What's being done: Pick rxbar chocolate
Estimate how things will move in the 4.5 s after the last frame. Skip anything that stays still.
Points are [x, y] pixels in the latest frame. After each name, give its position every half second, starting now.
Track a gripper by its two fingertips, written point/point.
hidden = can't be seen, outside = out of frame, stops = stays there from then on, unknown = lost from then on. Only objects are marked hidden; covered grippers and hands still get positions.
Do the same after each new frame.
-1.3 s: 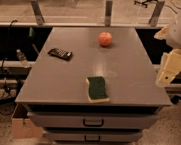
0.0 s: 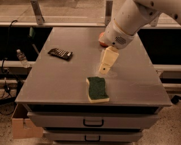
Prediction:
black rxbar chocolate bar: [60, 54] [60, 54] [60, 54] [60, 54] [60, 54] [60, 54] [60, 54] [60, 52] [59, 47] [56, 41]
robot gripper: [102, 76]/[101, 64] [97, 75]/[96, 63] [85, 71]/[85, 60] [70, 67]/[72, 56] [59, 66]/[62, 55] [57, 64]/[60, 53] [56, 61]/[59, 52] [57, 56]/[59, 51] [56, 50]/[57, 46] [54, 44]/[55, 40]

